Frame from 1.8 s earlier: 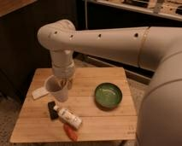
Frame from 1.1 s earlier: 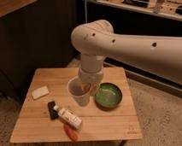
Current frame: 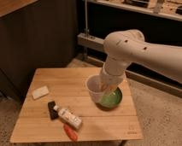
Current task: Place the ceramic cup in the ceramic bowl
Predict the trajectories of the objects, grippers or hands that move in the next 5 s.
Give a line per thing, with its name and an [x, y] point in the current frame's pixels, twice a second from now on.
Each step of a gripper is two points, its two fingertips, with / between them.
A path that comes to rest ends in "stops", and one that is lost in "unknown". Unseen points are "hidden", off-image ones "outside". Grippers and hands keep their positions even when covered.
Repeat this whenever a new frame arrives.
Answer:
white cup: [96, 89] [100, 94] [101, 97] [100, 89] [106, 79] [121, 80] [129, 83] [132, 87] [132, 93] [132, 98] [132, 103]
robot's right gripper: [104, 91]/[106, 92] [110, 99]/[112, 99] [110, 102]/[111, 103] [105, 92]/[107, 92] [118, 84]/[121, 84] [134, 88]/[137, 89] [142, 92]/[145, 93] [146, 96]/[149, 97] [150, 103]/[152, 104] [153, 116]/[155, 118] [148, 122]/[151, 124]

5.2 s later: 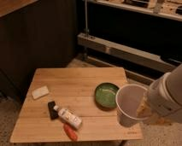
white cup: [132, 105] [126, 96] [123, 91] [134, 63] [162, 43] [164, 46] [158, 58] [152, 61] [146, 65] [141, 68] [135, 71]
robot's right gripper: [145, 118]/[147, 120] [140, 109]/[142, 111] [133, 102]/[135, 104] [142, 71]/[144, 73] [171, 53]/[173, 55] [172, 58]/[174, 60] [165, 69]/[167, 70] [157, 82]/[158, 84] [146, 97]/[147, 98] [135, 100]/[136, 101] [125, 95]/[125, 96]

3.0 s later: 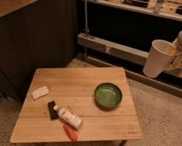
white cup: [158, 58] [152, 61] [146, 65] [141, 68] [135, 71] [129, 75] [123, 78] [118, 81] [112, 85] [106, 88] [105, 88]
robot's right gripper: [165, 69]/[167, 70] [157, 82]/[158, 84] [146, 97]/[147, 98] [135, 100]/[136, 101] [125, 95]/[125, 96] [119, 95]/[120, 96] [115, 95]/[116, 96] [113, 95]/[114, 96] [111, 95]/[112, 97] [110, 95]/[110, 96] [109, 94]/[110, 95]

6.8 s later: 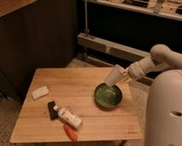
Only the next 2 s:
white cup: [115, 75] [116, 79] [117, 83] [116, 86] [114, 85]
robot's right gripper: [117, 82]/[118, 83] [118, 85]/[119, 87] [118, 88]/[119, 89] [118, 92]/[119, 94] [115, 87]/[119, 95]

